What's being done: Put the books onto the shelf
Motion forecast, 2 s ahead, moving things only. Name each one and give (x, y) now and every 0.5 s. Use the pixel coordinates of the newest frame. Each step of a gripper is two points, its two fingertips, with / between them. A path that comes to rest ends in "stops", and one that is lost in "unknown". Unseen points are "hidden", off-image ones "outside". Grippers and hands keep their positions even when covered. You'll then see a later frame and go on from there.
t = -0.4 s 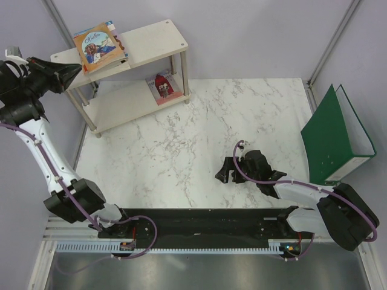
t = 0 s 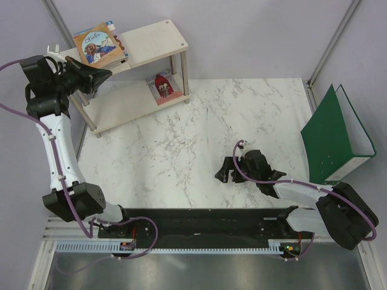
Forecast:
robot's left gripper: (110, 72)/(110, 72) (105, 69)/(105, 69) (109, 83)/(110, 81) (140, 154)/(152, 143) (143, 158)/(156, 148)
robot's right gripper: (216, 175)/(231, 174) (216, 175)/(231, 174) (215, 174)/(230, 173) (216, 167)/(233, 165) (228, 141)/(243, 143)

